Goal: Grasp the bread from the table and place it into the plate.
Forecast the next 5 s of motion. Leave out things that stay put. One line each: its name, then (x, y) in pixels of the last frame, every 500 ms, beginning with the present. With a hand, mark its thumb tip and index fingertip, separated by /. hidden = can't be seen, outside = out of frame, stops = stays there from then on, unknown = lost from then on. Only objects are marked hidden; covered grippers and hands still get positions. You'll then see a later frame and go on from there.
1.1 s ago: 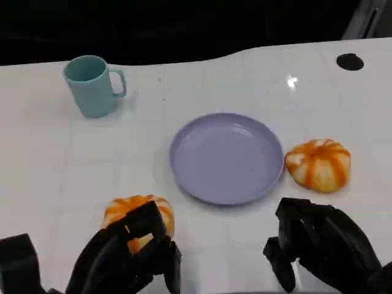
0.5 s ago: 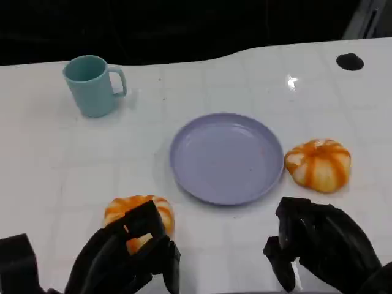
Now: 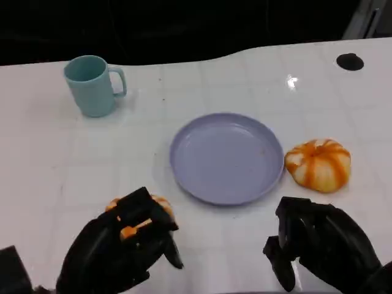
orange striped bread bun: (138, 225) (138, 225) (138, 225) (138, 225) (139, 223) (138, 213) (138, 186) (159, 157) (204, 142) (218, 147) (220, 157)
left black robot hand: (181, 266)/(176, 228) (170, 262)/(187, 191) (145, 262)/(167, 185) (136, 261)/(160, 195) (134, 255)/(153, 206) (135, 241)/(149, 201) (133, 217)/(147, 176) (153, 188)/(166, 146) (196, 170)/(211, 130) (205, 170)/(229, 132) (205, 178)/(227, 134)
right black robot hand: (290, 289)/(286, 249) (287, 290)/(284, 251) (285, 290)/(281, 251) (285, 291)/(280, 252) stops

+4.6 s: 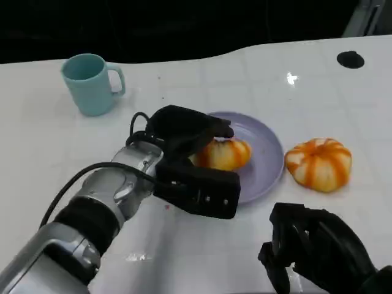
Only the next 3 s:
orange striped bread bun: (220, 149) (220, 159) (220, 170) stops
left black robot hand: (205, 171)/(232, 133) (205, 179)/(226, 134) (205, 188)/(220, 136) (194, 203)/(199, 182) (181, 254)/(176, 227) (175, 287)/(169, 245) (175, 289)/(168, 247)

